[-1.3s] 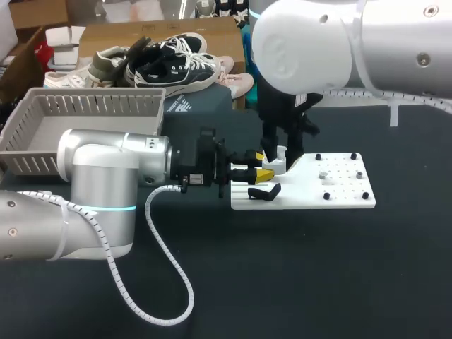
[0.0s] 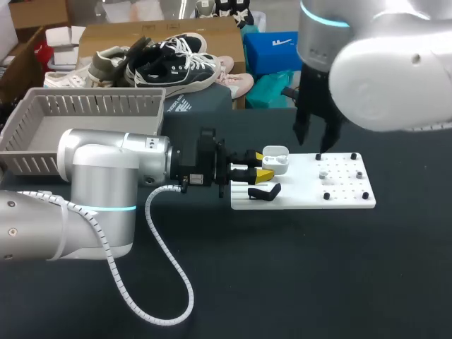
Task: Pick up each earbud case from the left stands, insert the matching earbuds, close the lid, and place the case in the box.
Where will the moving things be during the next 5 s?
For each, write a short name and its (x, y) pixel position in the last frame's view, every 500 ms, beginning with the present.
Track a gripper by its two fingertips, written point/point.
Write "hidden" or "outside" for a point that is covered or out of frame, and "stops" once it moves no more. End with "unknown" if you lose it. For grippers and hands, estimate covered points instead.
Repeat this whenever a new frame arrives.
robot's right gripper: (307, 143)/(324, 151) (329, 146)/(349, 154) (332, 164)/(350, 169) (327, 170)/(343, 175) (321, 170)/(338, 176) (318, 168)/(333, 174) (317, 171)/(332, 176) (318, 172)/(331, 177) (319, 172)/(330, 177) (322, 173)/(328, 176) (323, 172)/(329, 174)

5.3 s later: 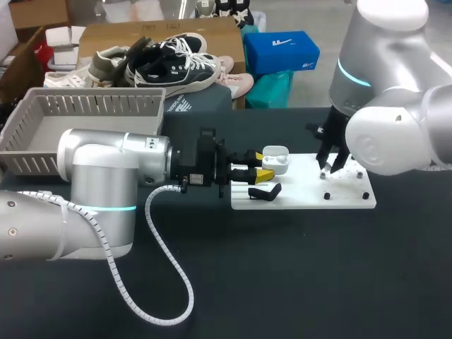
white earbud: (327, 167) (336, 150) (337, 136) (302, 141) (298, 142) (292, 144) (281, 148) (273, 150) stops
robot's right gripper: (326, 168)/(332, 171) (341, 147)/(348, 150) (334, 136)/(341, 138) (300, 141)/(307, 142) (289, 143)/(297, 143) (288, 145)/(295, 144) (272, 148)/(279, 147) (269, 152)/(276, 150) (268, 152)/(275, 151) stops

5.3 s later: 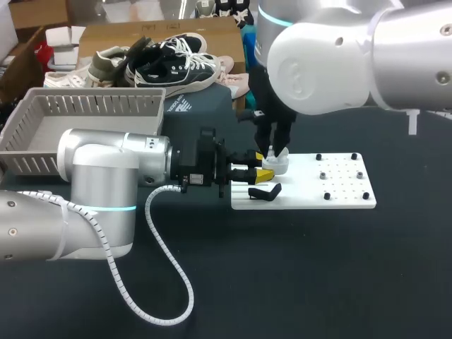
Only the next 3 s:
white earbud case: (275, 160) (275, 160) (275, 160) (275, 160) (275, 160) (274, 160) (267, 156)
robot's right gripper: (267, 156)/(274, 154) (267, 157)/(274, 156) (258, 154)/(279, 151) (275, 130)/(320, 131) (281, 139)/(324, 140) (281, 145)/(324, 145) (282, 135)/(326, 137)

